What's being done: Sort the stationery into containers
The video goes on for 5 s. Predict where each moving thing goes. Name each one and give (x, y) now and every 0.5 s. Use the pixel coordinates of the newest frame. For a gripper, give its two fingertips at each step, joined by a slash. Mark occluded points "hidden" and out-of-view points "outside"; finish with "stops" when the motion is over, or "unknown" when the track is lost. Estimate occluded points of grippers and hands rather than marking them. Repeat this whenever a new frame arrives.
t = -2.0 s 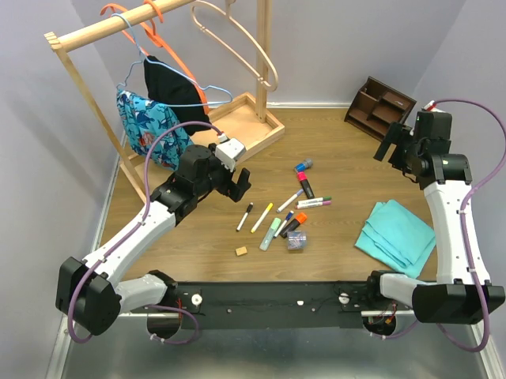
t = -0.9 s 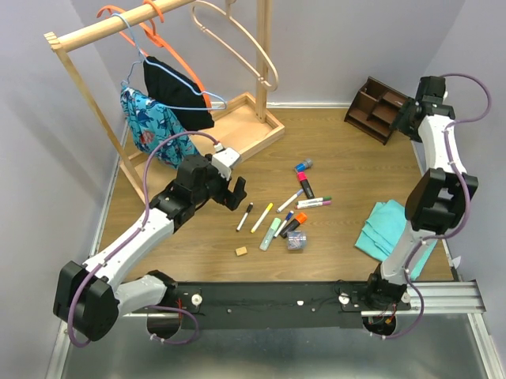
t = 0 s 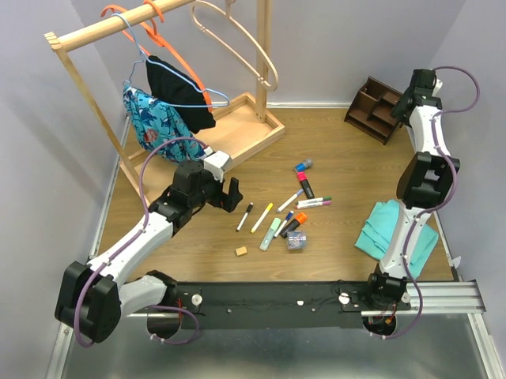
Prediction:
dark wooden desk organizer: (379, 110) (379, 110) (379, 110) (379, 110) (379, 110) (379, 110) (377, 110) (371, 113) (351, 128) (331, 147) (329, 149)
blue and grey glue stick: (304, 166) (304, 166) (304, 166) (304, 166) (304, 166) (304, 166) (304, 166) (304, 166) (303, 166) (301, 171) (301, 176)
robot's left gripper: (221, 184)/(242, 196) (217, 182)/(238, 193) (216, 184)/(237, 194) (216, 189)/(237, 199) stops
robot's right gripper: (396, 118)/(405, 123) (399, 120)/(401, 121) (393, 137)/(393, 137) (382, 134)/(400, 140) (389, 116)/(403, 123) (397, 113)/(404, 117) (401, 117)/(401, 117) (397, 119)/(397, 119) (375, 134)/(375, 134) (361, 146)/(361, 146) (358, 143)/(358, 143)

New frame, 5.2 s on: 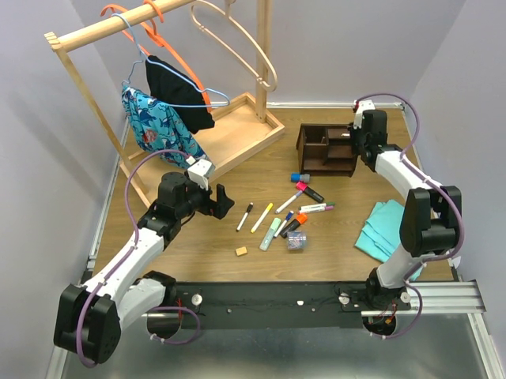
clear jar of paper clips: (296, 241) (296, 241) (296, 241) (296, 241) (296, 241) (296, 241) (296, 241) hidden hidden hidden (295, 195)
robot's left gripper: (213, 191)/(233, 201) (211, 191)/(232, 202) (210, 195)/(230, 210) (214, 199)/(230, 217) (267, 195)/(271, 222) (295, 219)/(293, 246) (299, 223)/(295, 249) (296, 230)/(294, 252) (294, 232)/(294, 254) (292, 222)/(294, 238) (291, 190)/(297, 204)
robot's right gripper: (355, 144)/(360, 143) (344, 148)/(363, 143) (311, 171)/(317, 157) (298, 216)/(302, 200) (339, 155)/(357, 154) (355, 162)/(376, 170) (353, 170)/(372, 178) (355, 170)/(373, 179) (359, 168)/(376, 179) (350, 172)/(365, 182) (335, 163)/(344, 172)

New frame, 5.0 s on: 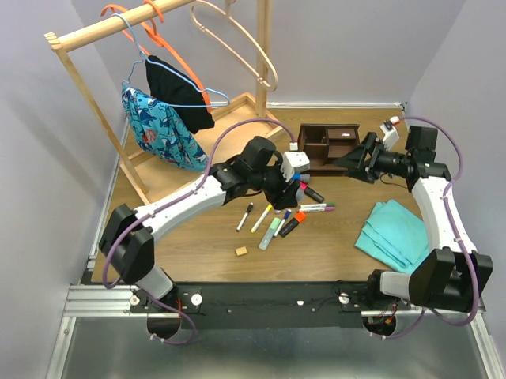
clear jar of paper clips: (295, 195) (302, 190) (307, 189) (310, 193) (311, 199) (310, 200) (310, 199) (311, 200) (312, 201) (312, 200) (316, 186)
robot's left gripper: (291, 190)/(298, 204) (301, 184)/(308, 197) (305, 189)/(311, 202) (305, 190)/(311, 203) (305, 195)/(311, 209) (303, 195)/(308, 210) (304, 193)/(309, 208) (306, 196)/(311, 211) (306, 196)/(311, 211) (305, 194)/(311, 212) (279, 181)/(290, 204)
robot's right gripper: (335, 162)/(344, 172) (316, 164)/(326, 173) (306, 171)/(315, 179) (306, 177)/(314, 182) (306, 182)/(313, 187) (307, 189)/(314, 195) (307, 194)/(314, 200) (306, 189)/(312, 194) (306, 192)/(312, 198) (307, 193)/(312, 198) (314, 182)/(323, 182)

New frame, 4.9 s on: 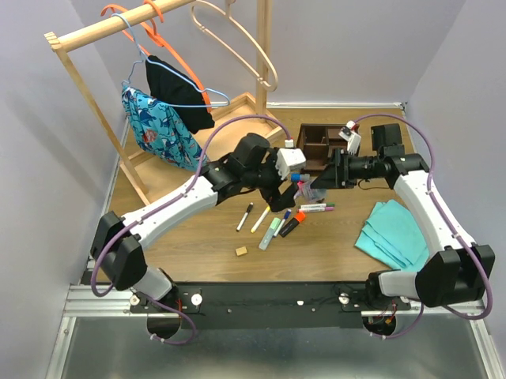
clear jar of paper clips: (313, 190) (334, 160) (348, 145) (347, 142) (345, 140) (343, 139) (341, 143) (339, 153) (338, 151) stops
robot's left gripper: (285, 181)/(295, 205) (260, 185)/(273, 208) (251, 187)/(264, 209) stops
robot's right gripper: (312, 186)/(320, 186) (328, 155)/(342, 153) (341, 142)/(357, 139) (340, 137)/(356, 133) (338, 138)/(353, 134) (336, 136)/(351, 132) (333, 140)/(348, 137) (331, 152)/(346, 149) (329, 147)/(344, 144) (328, 145)/(343, 142) (325, 143)/(342, 139)

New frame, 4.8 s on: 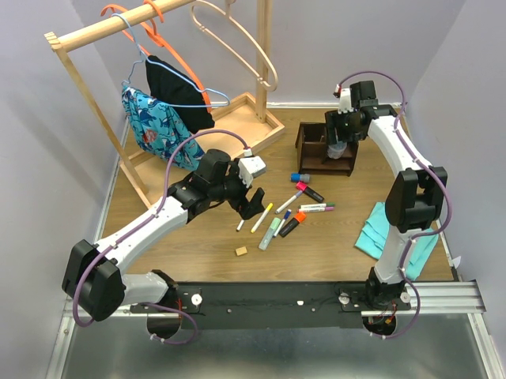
robot's left gripper: (250, 188)/(264, 208) (250, 188)/(264, 208) (250, 188)/(265, 208) (251, 188)/(265, 208) (251, 188)/(265, 207) (250, 188)/(265, 207) (248, 196)/(262, 215) (242, 197)/(255, 216) (237, 199)/(250, 213) (242, 200)/(253, 209) (252, 209)/(252, 209)
robot's right gripper: (326, 143)/(343, 140) (324, 139)/(344, 135) (339, 148)/(339, 148) (335, 158)/(335, 158) (334, 153)/(334, 153) (332, 152)/(332, 152) (324, 174)/(336, 171) (318, 183)/(328, 177) (313, 181)/(322, 175) (316, 177)/(326, 170) (321, 177)/(332, 170)

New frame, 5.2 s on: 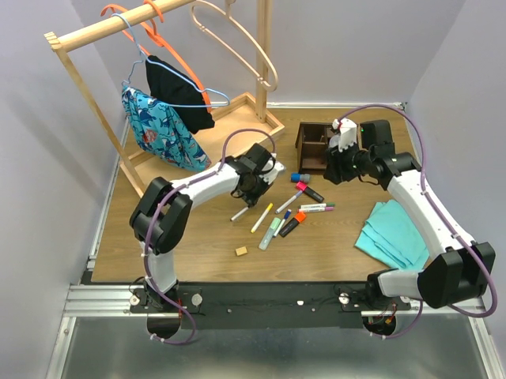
white marker with black cap: (244, 210) (300, 152) (322, 142) (330, 129) hidden (308, 140) (308, 140) (308, 140) (308, 140) (308, 140) hidden
white marker with yellow cap: (262, 218) (262, 218) (262, 218) (262, 218) (262, 218) (262, 218) (262, 218) (262, 218) (264, 210) (268, 198) (321, 137)
robot's left gripper: (255, 204)/(255, 204) (310, 145)/(310, 145) (329, 134)/(329, 134) (337, 120)/(337, 120) (326, 123)/(331, 131) (307, 119)/(318, 134) (272, 190)/(279, 201) (270, 199)/(277, 207) (269, 204)/(272, 207) (286, 188)/(286, 188) (337, 119)/(337, 119)
robot's right gripper: (325, 175)/(335, 169) (342, 164)/(354, 161) (351, 164)/(364, 162) (356, 167)/(368, 166) (355, 170)/(367, 169) (356, 171)/(368, 169) (355, 175)/(367, 174) (357, 177)/(369, 176) stops

